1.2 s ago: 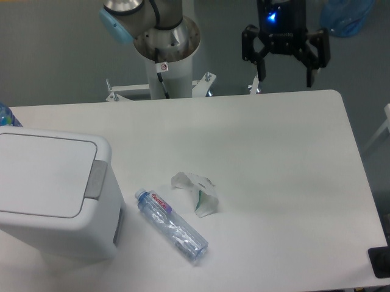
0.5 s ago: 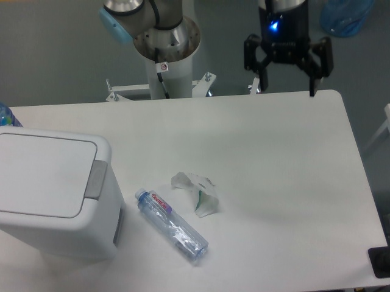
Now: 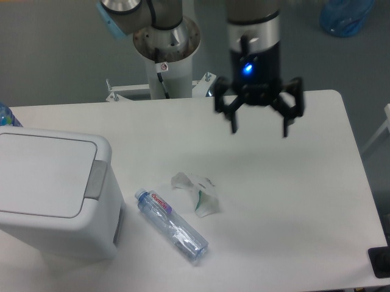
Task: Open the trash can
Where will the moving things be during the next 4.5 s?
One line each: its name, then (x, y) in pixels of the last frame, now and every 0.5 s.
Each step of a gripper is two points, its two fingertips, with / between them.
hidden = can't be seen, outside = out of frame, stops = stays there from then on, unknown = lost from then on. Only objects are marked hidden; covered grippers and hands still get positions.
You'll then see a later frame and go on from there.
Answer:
white trash can lid: (43, 175) (43, 175) (43, 175) (43, 175) (43, 175) (43, 175) (43, 175) (43, 175) (43, 175) (16, 146)
gripper: (286, 136)/(238, 133) (223, 163)/(174, 165) (175, 177)/(125, 176) (161, 181)/(111, 179) (155, 181)/(106, 180) (150, 181)/(102, 180) stops

